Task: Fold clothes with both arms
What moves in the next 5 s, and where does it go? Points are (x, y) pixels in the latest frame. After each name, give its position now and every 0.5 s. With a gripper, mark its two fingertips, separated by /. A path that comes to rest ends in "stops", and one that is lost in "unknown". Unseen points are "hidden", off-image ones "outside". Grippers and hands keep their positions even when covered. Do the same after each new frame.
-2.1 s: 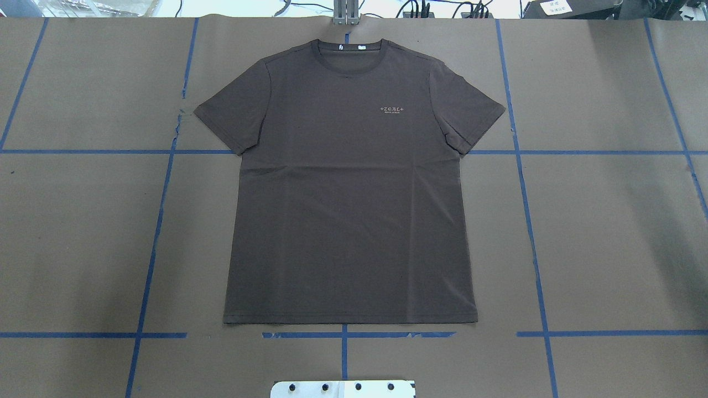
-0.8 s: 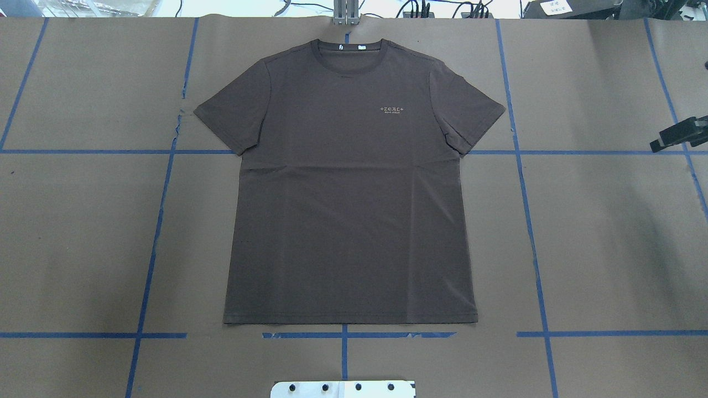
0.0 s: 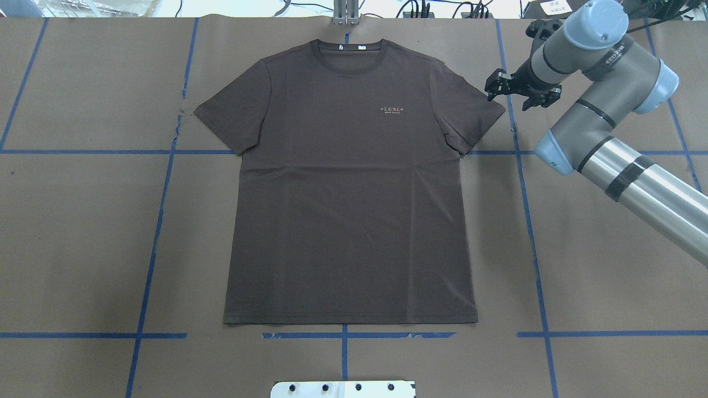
robot's left gripper: outside outside outside outside outside outside outside outside/(5, 136) (98, 138)/(138, 134) (153, 121)/(189, 114) (174, 112)/(201, 106)
robot's right gripper: (490, 98)/(522, 107) (483, 98)/(509, 108) (491, 104)/(506, 110) (490, 107)/(491, 107) (447, 101)/(447, 101) (421, 97)/(422, 97) (417, 93)/(422, 95) (414, 78)/(442, 91) (443, 105)/(478, 120) (465, 119)/(501, 135) (471, 121)/(506, 138)

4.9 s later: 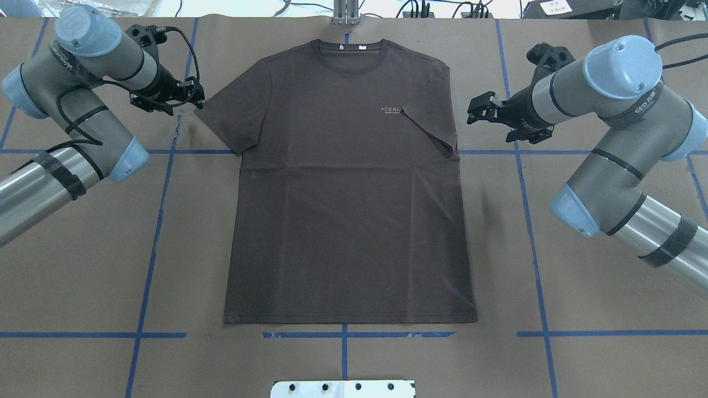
robot's left gripper: (172, 112)/(201, 106) (184, 111)/(208, 106) (190, 114)/(211, 110) (205, 109)/(209, 108) (233, 94)/(234, 94) (273, 99)/(273, 99) (280, 105)/(281, 105) (282, 100)/(283, 99) (282, 99)/(296, 92) (272, 126)/(297, 113) (259, 141)/(284, 129)
robot's right gripper: (470, 121)/(506, 138) (471, 123)/(507, 139) (471, 123)/(507, 140) (472, 125)/(508, 141) (469, 129)/(505, 145) (463, 133)/(499, 148) (460, 135)/(496, 150) (456, 136)/(492, 150) (453, 135)/(489, 151) (449, 200)/(485, 221) (448, 275)/(482, 295)

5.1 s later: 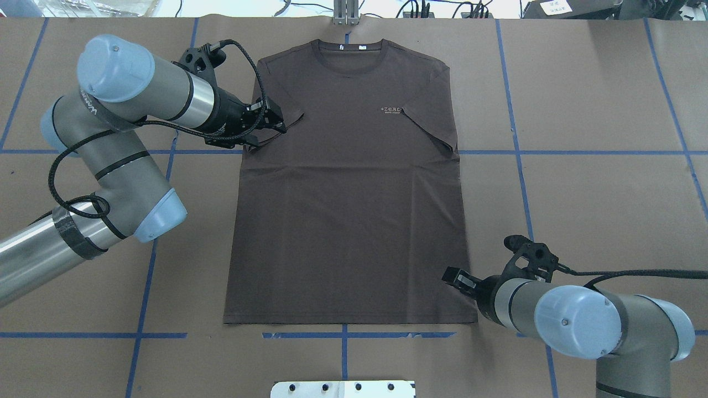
robot's left gripper: (259, 141)/(284, 129) (258, 143)/(283, 130) (257, 144)/(282, 131) (255, 145)/(280, 133) (254, 146)/(279, 134) (253, 147)/(278, 135) (253, 147)/(277, 135) (254, 147)/(279, 134) (249, 206)/(274, 192) (222, 304)/(244, 293) (217, 343)/(238, 334)
robot's right gripper: (449, 278)/(482, 298) (451, 290)/(481, 309) (454, 301)/(482, 318) (457, 310)/(480, 324) (460, 312)/(483, 326) (461, 316)/(484, 330) (469, 320)/(476, 324) (471, 315)/(472, 315) stops

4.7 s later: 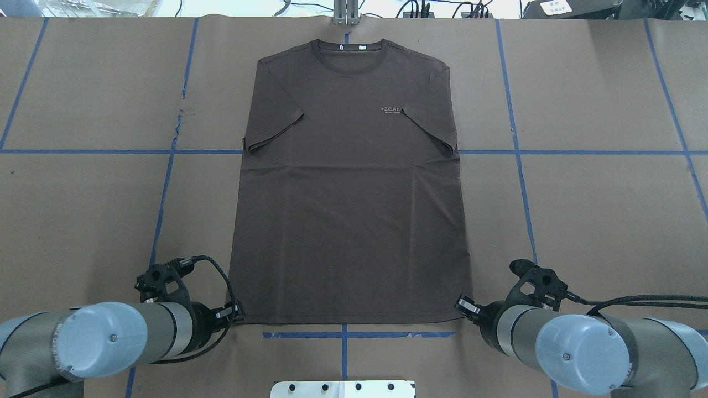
dark brown T-shirt: (351, 187) (351, 187) (351, 187) (351, 187) (352, 189) (357, 205) (363, 221) (368, 212) (368, 173) (365, 155) (365, 149)
robot's left gripper: (220, 323)/(241, 313) (217, 342)/(238, 333) (217, 326)/(237, 317) (226, 318)/(236, 314) (237, 315)/(237, 315) (241, 313)/(241, 313) (239, 340)/(239, 340) (245, 302)/(246, 302) (259, 169)/(259, 169) (256, 101)/(256, 101) (264, 84)/(264, 84)
robot's right gripper: (469, 314)/(470, 314) (470, 314)/(470, 314) (471, 314)/(472, 314) (472, 314)/(472, 314) (472, 314)/(473, 314) (474, 316)/(475, 317) (494, 359)/(495, 360) (502, 308)/(503, 309) (484, 188)/(485, 188) (477, 116)/(477, 116) (474, 105)/(474, 105)

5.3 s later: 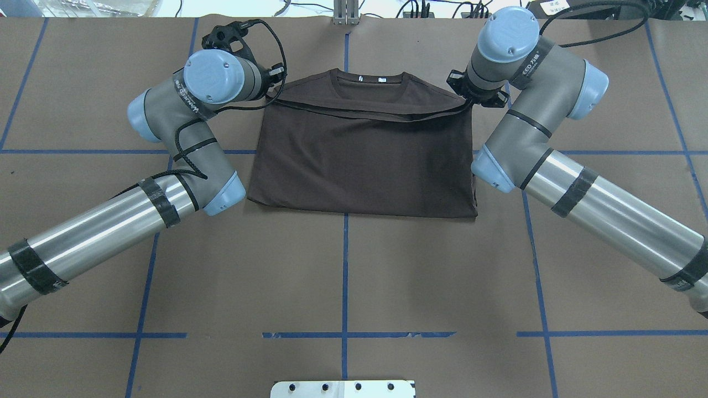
dark brown T-shirt: (365, 148) (365, 148) (365, 148) (365, 148) (365, 148) (365, 148) (369, 154) (386, 180) (412, 254) (419, 281) (419, 281)
robot's left gripper: (267, 84)/(270, 83) (273, 83)/(282, 78) (267, 90)/(277, 86) (267, 92)/(278, 86) (267, 93)/(277, 88) (265, 94)/(275, 88) (260, 97)/(271, 91) (260, 97)/(271, 90) (264, 113)/(275, 107) (264, 181)/(286, 168) (275, 238)/(299, 225)
robot's right gripper: (469, 102)/(471, 103) (468, 125)/(481, 132) (454, 176)/(475, 191) (453, 192)/(475, 209) (461, 206)/(484, 223) (464, 214)/(477, 224) (468, 218)/(468, 218) (480, 244)/(481, 244) (480, 386)/(481, 386) outside (446, 288)/(486, 322)

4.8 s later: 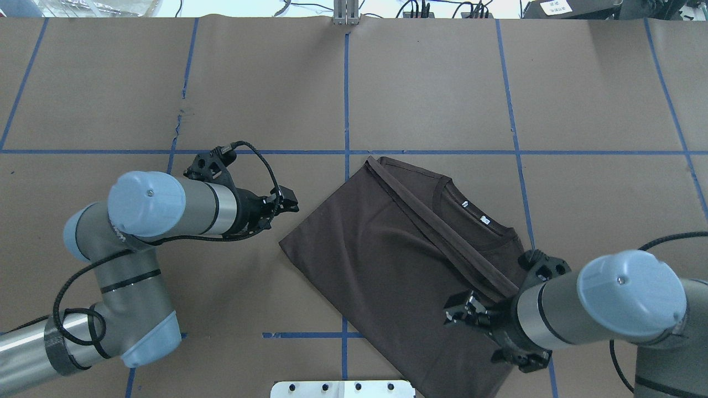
dark brown T-shirt: (419, 281) (419, 281) (419, 281) (414, 275) (373, 228) (358, 203) (350, 187) stops
robot's left gripper: (271, 222)/(296, 207) (276, 245)/(298, 234) (279, 250)/(294, 243) (281, 226)/(281, 226) (276, 129)/(277, 128) (285, 75)/(292, 72) (256, 100)/(275, 90) (239, 112)/(259, 102) stops
robot's right gripper: (449, 328)/(490, 360) (445, 269)/(483, 304) (445, 267)/(483, 301) (442, 267)/(481, 301) (439, 258)/(477, 293) (438, 238)/(474, 273) (399, 223)/(435, 250) (377, 263)/(419, 271) (389, 282)/(431, 282) (448, 286)/(491, 279) (423, 262)/(467, 260)

